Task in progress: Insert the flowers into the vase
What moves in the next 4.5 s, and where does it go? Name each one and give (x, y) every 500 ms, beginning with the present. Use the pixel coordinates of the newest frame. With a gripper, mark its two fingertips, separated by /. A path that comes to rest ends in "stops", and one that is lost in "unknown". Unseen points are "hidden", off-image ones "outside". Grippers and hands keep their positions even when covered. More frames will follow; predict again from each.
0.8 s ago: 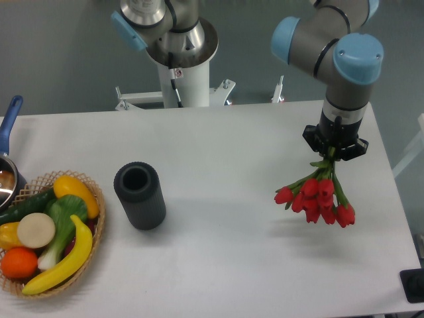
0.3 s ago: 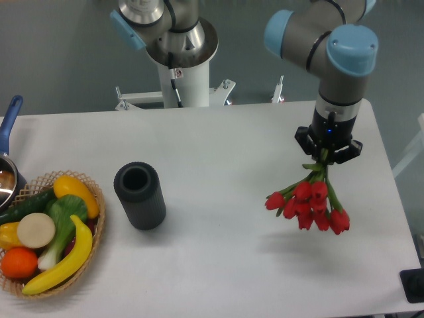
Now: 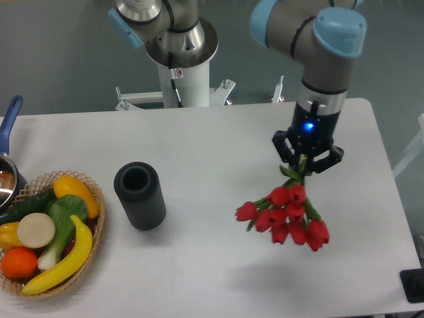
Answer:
red tulip bouquet: (286, 210) (230, 213) (131, 178) (106, 163) (87, 154) (93, 168) (99, 182) (126, 182) (146, 180) (131, 174)
dark ribbed cylindrical vase: (140, 196) (140, 196) (140, 196) (140, 196) (140, 196) (140, 196) (140, 196) (146, 197) (149, 197) (146, 197)
gripper: (298, 181)/(298, 181) (247, 192)/(247, 192) (150, 177)/(150, 177) (116, 154)/(116, 154) (112, 158)/(112, 158) (116, 175)/(115, 173) (124, 189)/(117, 180) (139, 191)/(122, 169) (185, 170)/(154, 143) (217, 153)/(182, 132)

